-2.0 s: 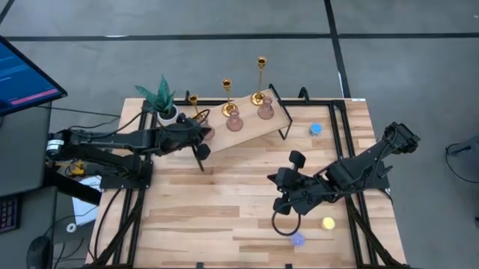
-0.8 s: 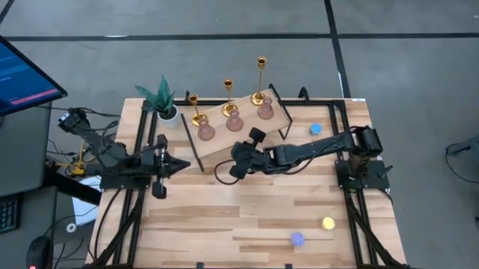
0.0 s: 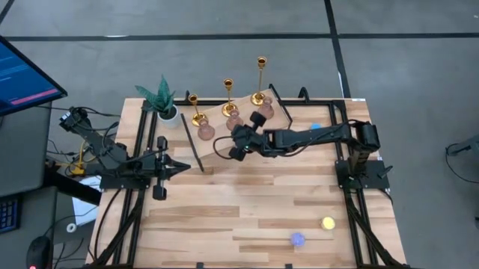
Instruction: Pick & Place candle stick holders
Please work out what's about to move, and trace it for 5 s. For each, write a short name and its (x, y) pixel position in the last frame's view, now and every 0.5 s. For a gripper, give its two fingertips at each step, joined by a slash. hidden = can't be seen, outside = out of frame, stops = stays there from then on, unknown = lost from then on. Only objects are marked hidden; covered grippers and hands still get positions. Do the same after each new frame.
robot's left gripper: (188, 166)/(188, 166) (188, 166)/(188, 166) (187, 168)/(187, 168) (186, 171)/(186, 171) (186, 172)/(186, 172) (187, 169)/(185, 178) stops
robot's right gripper: (236, 129)/(236, 129) (237, 124)/(237, 124) (252, 126)/(252, 126) (271, 124)/(271, 124) (297, 134)/(298, 133) (311, 136)/(327, 125) (309, 132)/(325, 126) (311, 123)/(327, 121) (308, 120)/(325, 119) (307, 118)/(323, 117) (299, 125)/(315, 123)

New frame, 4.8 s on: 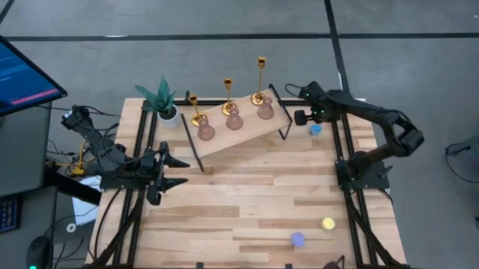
robot's right gripper: (303, 121)/(318, 120) (300, 126)/(316, 123) (309, 125)/(326, 122) (306, 130)/(322, 128) (305, 132)/(318, 130) (306, 132)/(316, 130) (307, 132)/(316, 130) (308, 132)/(319, 129) (300, 132)/(315, 129) (300, 124)/(314, 122) (301, 124)/(311, 123)

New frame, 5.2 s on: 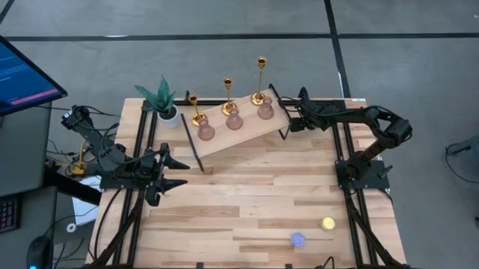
blue candle in glass: hidden hidden hidden (311, 113) (290, 116) (276, 121) (275, 122) hidden hidden hidden hidden
robot's right gripper: (301, 124)/(310, 123) (301, 125)/(311, 123) (305, 118)/(315, 117) (303, 112)/(311, 111) (283, 117)/(290, 113) (266, 127)/(274, 123) (270, 127)/(279, 122) stops

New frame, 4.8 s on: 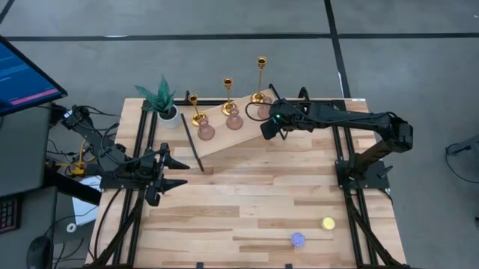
robot's left gripper: (187, 168)/(184, 181) (187, 168)/(184, 181) (187, 168)/(184, 181) (187, 168)/(184, 181) (187, 168)/(184, 181) (187, 168)/(184, 181) (187, 167)/(184, 181) (187, 167)/(184, 180) (182, 162)/(179, 175) (178, 158)/(174, 171) (179, 158)/(174, 171)
robot's right gripper: (269, 124)/(278, 119) (268, 124)/(278, 119) (268, 123)/(278, 117) (277, 122)/(287, 116) (284, 135)/(285, 134) (286, 136)/(286, 136) (280, 129)/(280, 129) (280, 131)/(280, 131) (282, 133)/(282, 133) (280, 137)/(280, 137) (278, 146)/(278, 146)

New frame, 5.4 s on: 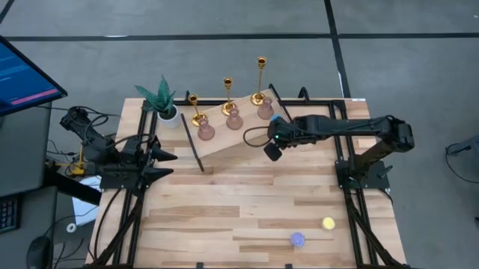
robot's right gripper: (276, 140)/(276, 140) (278, 129)/(278, 129) (277, 132)/(277, 132) (300, 153)/(302, 151) (306, 185)/(317, 173) (326, 211)/(337, 199) (323, 223)/(334, 212) (321, 223)/(331, 212) (323, 229)/(333, 219) stops

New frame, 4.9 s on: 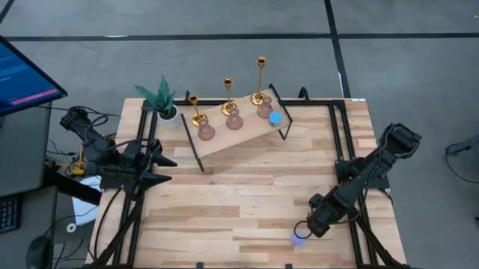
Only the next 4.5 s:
yellow candle in glass: (328, 222) (315, 211) (293, 185) hidden hidden hidden hidden hidden hidden hidden
robot's right gripper: (324, 227)/(332, 220) (310, 216)/(317, 209) (288, 197)/(294, 190) (267, 172)/(273, 164) (257, 140)/(263, 133) (243, 140)/(250, 133) (241, 137)/(247, 129) (243, 134)/(250, 126) stops

